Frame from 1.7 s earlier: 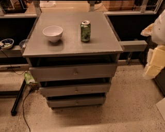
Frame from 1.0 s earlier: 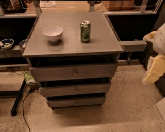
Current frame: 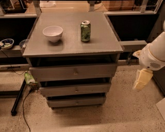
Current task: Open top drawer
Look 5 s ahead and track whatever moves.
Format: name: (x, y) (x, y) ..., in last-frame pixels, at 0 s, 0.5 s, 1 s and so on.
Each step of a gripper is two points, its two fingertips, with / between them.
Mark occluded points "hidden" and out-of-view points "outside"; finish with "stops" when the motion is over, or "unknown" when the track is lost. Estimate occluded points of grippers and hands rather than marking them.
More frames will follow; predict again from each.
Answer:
robot gripper: (133, 55)/(134, 89) (128, 57)/(131, 90) (124, 60)/(127, 90) (120, 62)/(124, 91) (117, 64)/(121, 93) (115, 66)/(118, 96) (114, 67)/(115, 96) (112, 65)/(112, 92) (107, 62)/(105, 87) (106, 61)/(104, 85) (106, 59)/(104, 82)

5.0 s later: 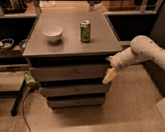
gray wooden drawer: (74, 69) (74, 69) (74, 69) (74, 69) (74, 69) (74, 70) (74, 72) (73, 73) (73, 73) (74, 75) (74, 76)
robot gripper: (106, 59)/(104, 82) (105, 58)/(103, 81) (105, 57)/(102, 80) (103, 59)/(100, 81) (102, 60)/(100, 82) (103, 62)/(102, 84) (104, 64)/(103, 85) (103, 65)/(103, 86) (104, 66)/(104, 87) (108, 72)/(112, 95) (109, 69)/(113, 94)

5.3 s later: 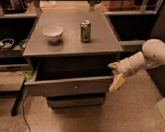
gray wooden drawer: (74, 76) (74, 76) (74, 76) (74, 76) (74, 76) (74, 76) (74, 77) (74, 77) (74, 78) (74, 79) (74, 81)
robot gripper: (108, 65)/(110, 90) (106, 68)/(109, 92) (103, 73)/(107, 96) (103, 73)/(106, 97) (102, 74)/(105, 100) (102, 74)/(105, 101) (103, 75)/(106, 103) (103, 76)/(107, 104) (104, 77)/(110, 105) (106, 79)/(113, 107) (109, 81)/(118, 111)

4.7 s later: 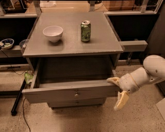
gray wooden drawer: (74, 80) (74, 81) (74, 83) (74, 85) stops
robot gripper: (107, 80)/(115, 109) (110, 82)/(120, 112) (115, 87)/(127, 120) (119, 91)/(132, 127) (119, 90)/(130, 125) (120, 84)/(126, 120) (118, 84)/(123, 118) (113, 85)/(119, 118) (108, 87)/(115, 119) (107, 88)/(115, 122) (106, 89)/(115, 124)

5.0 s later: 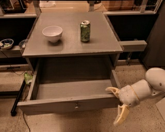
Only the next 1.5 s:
robot gripper: (106, 89)/(115, 124) (107, 93)/(119, 129) (107, 94)/(120, 130) (109, 96)/(125, 131)

